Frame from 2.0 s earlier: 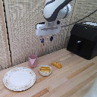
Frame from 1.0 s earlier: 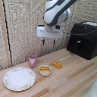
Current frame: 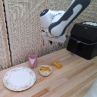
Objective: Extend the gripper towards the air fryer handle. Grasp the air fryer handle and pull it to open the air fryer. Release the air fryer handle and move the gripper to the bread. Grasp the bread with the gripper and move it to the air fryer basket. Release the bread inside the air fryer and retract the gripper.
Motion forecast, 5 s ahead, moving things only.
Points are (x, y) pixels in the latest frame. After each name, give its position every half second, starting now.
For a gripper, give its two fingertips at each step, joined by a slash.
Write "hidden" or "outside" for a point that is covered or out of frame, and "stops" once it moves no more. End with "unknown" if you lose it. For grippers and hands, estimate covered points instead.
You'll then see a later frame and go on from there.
gripper: (60, 45)/(52, 44) (64, 43)/(57, 41) (71, 41)/(64, 39) (76, 43)/(70, 41) (80, 46)/(74, 43) (82, 47)/(76, 44) (83, 46)/(77, 44) (80, 47)/(76, 46) (80, 48)/(77, 47) (79, 48)/(76, 47) (78, 48)/(75, 47)

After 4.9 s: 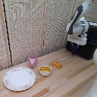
black air fryer basket: (80, 47) (79, 48) (79, 49) (78, 49) (78, 49) (77, 49) (77, 49) (77, 50) stops
gripper: (78, 48)/(75, 47) (76, 50)/(73, 48) (75, 50)/(72, 48) (74, 50)/(71, 49) (74, 51)/(71, 49) (73, 52)/(70, 50) (73, 52)/(70, 50) (72, 51)/(69, 50) (72, 51)/(69, 49) (71, 50)/(69, 49) (70, 51)/(68, 49)

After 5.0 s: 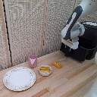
black air fryer basket: (76, 50) (76, 51) (75, 51) stops
gripper: (70, 51)/(68, 49) (70, 52)/(67, 51) (70, 54)/(65, 51) (69, 48)/(63, 46) (66, 44)/(59, 42) (63, 47)/(55, 46) (62, 50)/(53, 50) (62, 52)/(53, 53) (61, 53)/(54, 55) (61, 56)/(54, 59) (59, 59)/(53, 61)

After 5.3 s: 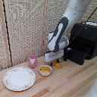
golden bread piece: (57, 65) (57, 65) (56, 64) (56, 62) (56, 53) (58, 45) (62, 39) (67, 35) (72, 37) (74, 42) hidden
gripper: (59, 62)/(53, 65) (59, 63)/(53, 66) (58, 63)/(53, 65) (57, 61)/(53, 62) (58, 50)/(53, 51) (61, 44)/(55, 44) (65, 37)/(59, 37) (70, 33)/(65, 32) (76, 35)/(70, 35) (79, 41)/(74, 40) (76, 47)/(71, 46)

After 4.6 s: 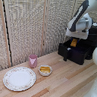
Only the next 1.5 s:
gripper: (78, 42)/(73, 41) (77, 48)/(72, 47) (79, 48)/(72, 46) (80, 43)/(72, 42)

